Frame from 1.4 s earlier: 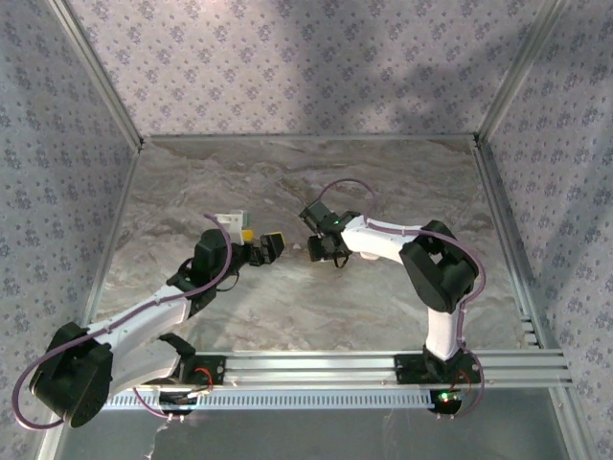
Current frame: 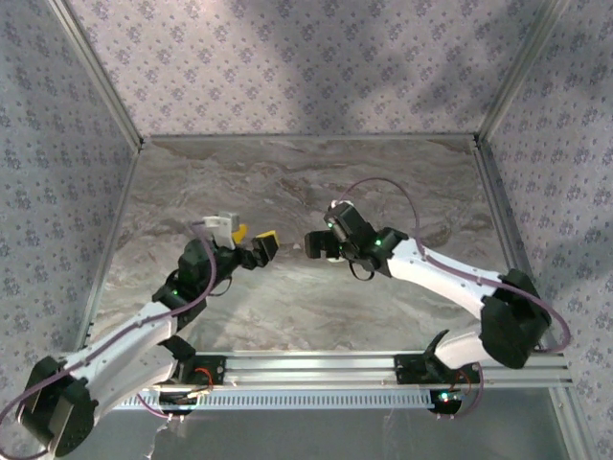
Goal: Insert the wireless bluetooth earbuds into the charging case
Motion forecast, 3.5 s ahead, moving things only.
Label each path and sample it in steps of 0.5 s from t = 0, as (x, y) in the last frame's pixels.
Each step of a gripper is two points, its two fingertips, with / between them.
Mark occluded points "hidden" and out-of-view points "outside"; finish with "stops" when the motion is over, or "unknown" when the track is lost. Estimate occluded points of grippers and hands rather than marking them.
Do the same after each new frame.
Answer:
robot's left gripper: (247, 227)/(274, 233) (224, 229)/(254, 233) (196, 234)/(227, 226) (171, 238)/(203, 227) (167, 234)/(200, 227) (167, 227)/(200, 221) stops
robot's right gripper: (312, 242)/(345, 239) (313, 244)/(345, 237) (390, 228)/(424, 233) (436, 242)/(467, 259) (438, 244)/(469, 260) (425, 218)/(458, 226) (412, 220)/(445, 222) (411, 219)/(444, 221)

